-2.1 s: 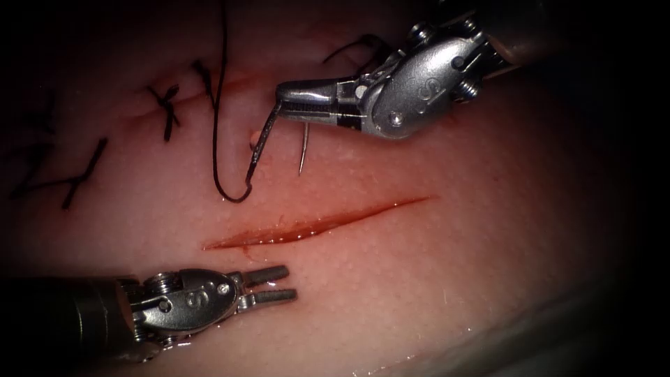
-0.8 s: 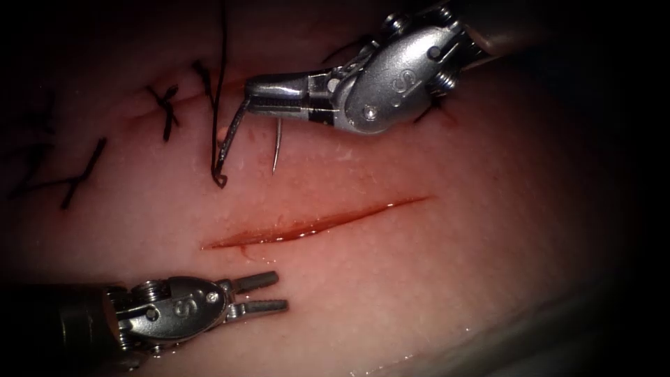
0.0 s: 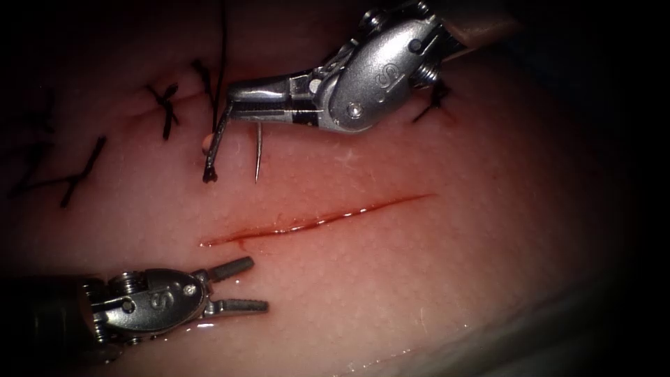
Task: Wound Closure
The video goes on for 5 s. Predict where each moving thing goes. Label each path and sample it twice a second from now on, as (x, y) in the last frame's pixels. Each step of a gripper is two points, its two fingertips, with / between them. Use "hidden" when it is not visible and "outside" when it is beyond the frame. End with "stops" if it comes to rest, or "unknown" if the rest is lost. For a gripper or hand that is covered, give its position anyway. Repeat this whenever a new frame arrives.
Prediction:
curved suture needle: (233, 136) (233, 141) (219, 150) (221, 156) (221, 170) (220, 190) (220, 210) (223, 212) (226, 211) stops
black suture thread: (219, 92) (220, 95) (222, 105) (222, 109) (222, 115) (221, 125) (221, 134) (221, 133) (220, 129) stops
left gripper: (251, 262)/(268, 307) (255, 266)/(261, 284) (262, 263)/(269, 286) (266, 265)/(274, 286) (267, 270)/(273, 291) (264, 273)/(271, 294) (260, 275)/(269, 298) stops
right gripper: (229, 92)/(228, 111) (228, 98)/(227, 117) (209, 111)/(210, 129) (210, 118)/(211, 136) (210, 134)/(213, 152) (210, 154)/(213, 171) (210, 174)/(213, 191) (217, 176)/(217, 192) (224, 173)/(223, 189) (226, 170)/(225, 187) (224, 167)/(225, 186)

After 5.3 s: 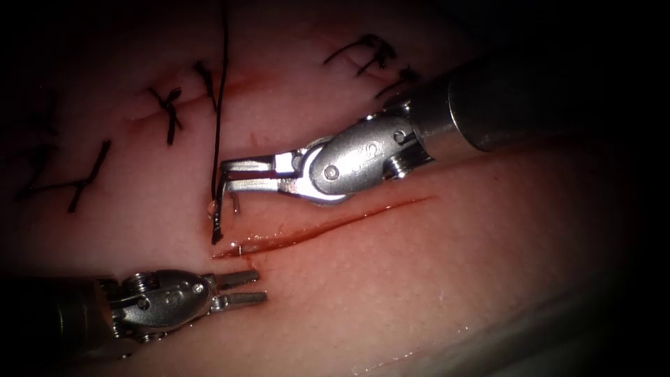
curved suture needle: (227, 205) (227, 201) (226, 202) (224, 207) (223, 207) (223, 207) (232, 217) (230, 172) (234, 175) (244, 169) (245, 179)
right gripper: (223, 165)/(225, 185) (226, 158)/(227, 176) (223, 135)/(224, 150) (221, 116)/(221, 144) (228, 136)/(230, 202) (203, 137)/(207, 200) (210, 168)/(214, 192) (198, 115)/(198, 133) (203, 119)/(202, 140) (215, 112)/(214, 133) (218, 123)/(217, 142)

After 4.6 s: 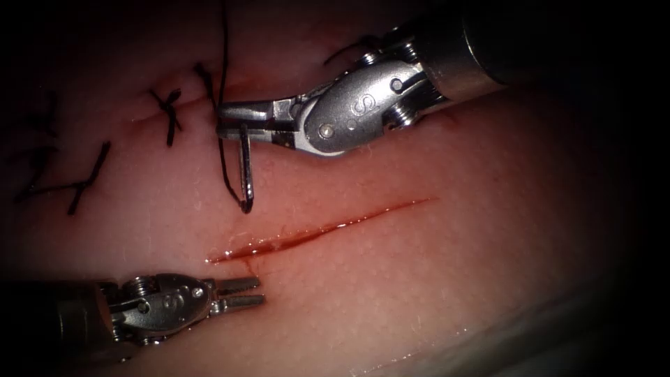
curved suture needle: (246, 168) (245, 182) (244, 197) (244, 211) (246, 222) (249, 213) (247, 206) (242, 202) (237, 200) (227, 196) (219, 199)
black suture thread: (221, 113) (221, 120) (221, 128) (221, 134) (221, 138) (220, 132) (220, 129) (220, 128) (219, 128) (221, 133) (222, 138)
left gripper: (259, 282)/(264, 301) (258, 282)/(263, 301) (257, 282)/(263, 301) (256, 282)/(262, 301) (254, 283)/(261, 301) (254, 283)/(259, 301) (254, 283)/(259, 302) (254, 284)/(258, 302) (252, 283)/(258, 304) (263, 284)/(265, 294) (272, 305)/(273, 313)
right gripper: (219, 110)/(218, 130) (218, 126)/(217, 145) (216, 142)/(215, 160) (218, 158)/(216, 176) (223, 170)/(218, 189) (228, 162)/(222, 181) (229, 156)/(222, 173) (227, 154)/(219, 169) (225, 157)/(216, 172) (221, 160)/(213, 174) (209, 163)/(204, 178)

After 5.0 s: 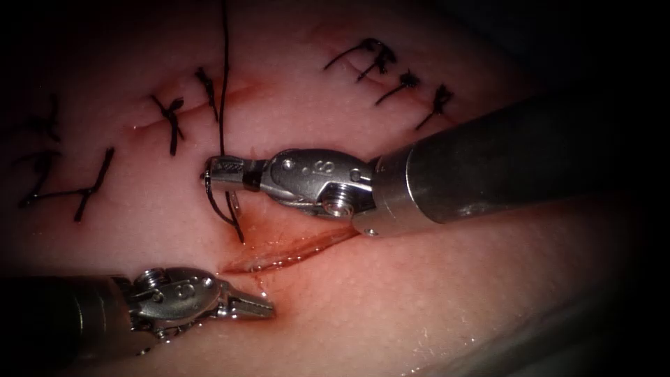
curved suture needle: (219, 199) (214, 170) (216, 165) (199, 183) (181, 201) (181, 196) (189, 191) (191, 190) (189, 190) (187, 191) (192, 183)
black suture thread: (222, 138) (222, 131) (223, 129) (226, 149) (229, 169) (231, 167) (234, 165) (234, 164) (234, 164) (233, 166) (231, 161)
right gripper: (209, 163)/(204, 178) (207, 154)/(201, 169) (210, 151)/(205, 165) (210, 177)/(206, 189) (210, 203)/(206, 212) (218, 189)/(213, 204) (237, 125)/(228, 169) (214, 125)/(212, 181) (187, 138)/(190, 192) (170, 153)/(173, 187) (166, 156)/(166, 175)

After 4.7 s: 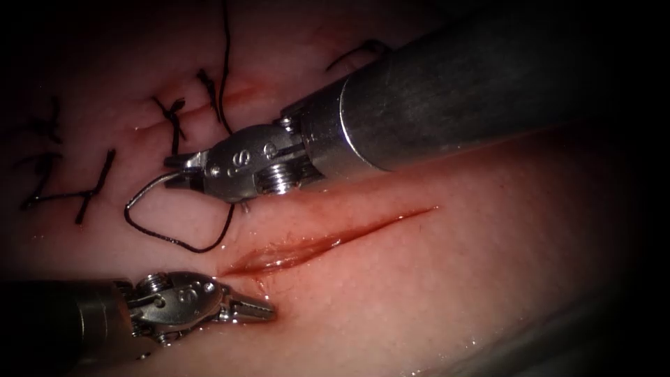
curved suture needle: (187, 192) (196, 178) (204, 164) (205, 157) (204, 164) (214, 212) (221, 222) (234, 216) stops
black suture thread: (232, 168) (230, 156) (228, 145) (226, 138) (227, 143) stops
right gripper: (165, 161)/(166, 183) (166, 152)/(165, 169) (167, 143)/(164, 155) (174, 136)/(171, 150) (174, 149)/(167, 164) (182, 182)/(175, 194) (183, 186)/(174, 203) (207, 155)/(199, 176) (224, 145)/(219, 160) (215, 141)/(210, 173) (208, 142)/(204, 170)

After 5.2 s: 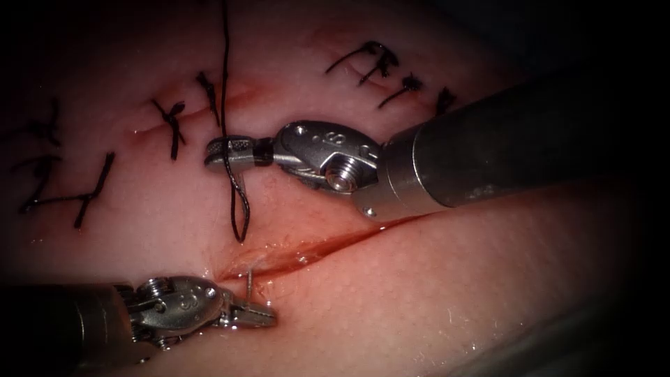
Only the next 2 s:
curved suture needle: (238, 216) (242, 234) (250, 257) (257, 267) (251, 258)
right gripper: (208, 147)/(205, 162) (207, 168)/(201, 181) (211, 195)/(205, 205) (222, 202)/(211, 220) (222, 191)/(213, 221)

